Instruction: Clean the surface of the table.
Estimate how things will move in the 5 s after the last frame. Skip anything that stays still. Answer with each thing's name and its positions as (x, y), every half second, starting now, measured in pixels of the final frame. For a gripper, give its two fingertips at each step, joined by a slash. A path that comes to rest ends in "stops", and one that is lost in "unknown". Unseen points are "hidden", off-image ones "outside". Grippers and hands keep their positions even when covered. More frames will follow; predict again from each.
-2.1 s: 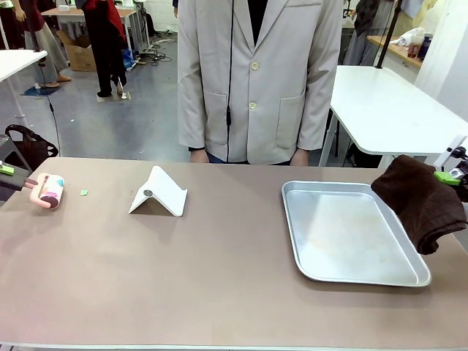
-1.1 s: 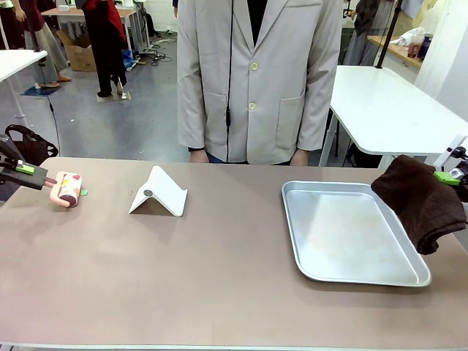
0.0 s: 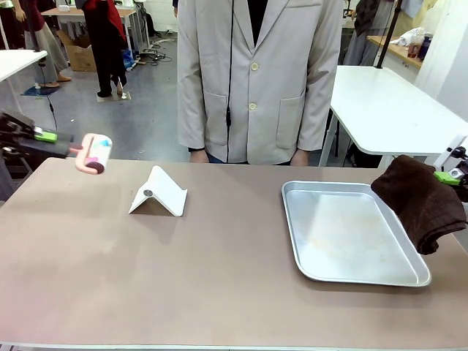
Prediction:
pink lint roller with black handle: (76, 151) (12, 161) (6, 163) (1, 165) (1, 165) (1, 165) (4, 162) (28, 147) (131, 140) (157, 159) (167, 167)
small green paper scrap: hidden hidden hidden hidden hidden hidden hidden hidden (155, 132) (175, 160) (184, 170)
dark brown cloth: (420, 201) (420, 201) (420, 201) (420, 201) (420, 201) (420, 201) (409, 195) (319, 173) (255, 165) (250, 195) (262, 217)
robot's left gripper: (57, 140)/(56, 147) outside outside outside outside outside outside outside (106, 120)/(104, 130) (144, 141)/(139, 147) (160, 150)/(154, 154)
robot's right gripper: (431, 183)/(435, 179) (431, 183)/(435, 179) (431, 183)/(435, 179) (431, 183)/(434, 179) (431, 183)/(434, 179) (431, 183)/(434, 179) (415, 178)/(419, 174) (318, 153)/(319, 149) (257, 148)/(256, 145) (250, 177)/(249, 174) (262, 199)/(261, 195)

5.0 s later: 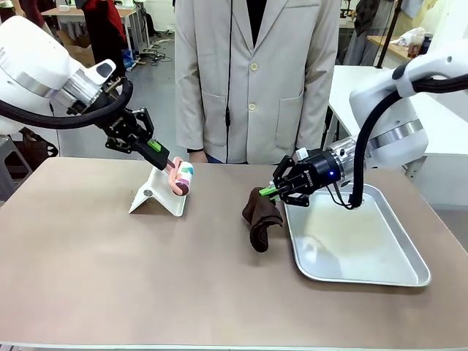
pink lint roller with black handle: (167, 167) (167, 165) (162, 167) (165, 173) (167, 179) (169, 184) (166, 183) stops
small green paper scrap: (184, 170) (184, 168) (179, 170) (182, 176) (185, 183) (188, 189) stops
dark brown cloth: (262, 217) (261, 218) (253, 203) (250, 207) (246, 212) (243, 216) (244, 220) stops
robot's left gripper: (160, 150)/(154, 154) (159, 149)/(154, 153) (156, 151)/(151, 156) (158, 160)/(152, 164) (160, 166)/(154, 169) (163, 168)/(157, 171) (164, 169)/(150, 176) (160, 156)/(134, 170) (142, 148)/(117, 168) (90, 149)/(79, 180) (49, 150)/(56, 183)
robot's right gripper: (262, 199)/(261, 195) (262, 200)/(261, 196) (254, 188)/(253, 184) (247, 193)/(246, 190) (243, 203)/(241, 199) (245, 203)/(243, 200) (251, 213)/(244, 201) (262, 219)/(245, 196) (283, 212)/(263, 186) (323, 219)/(318, 183) (354, 228)/(361, 189)

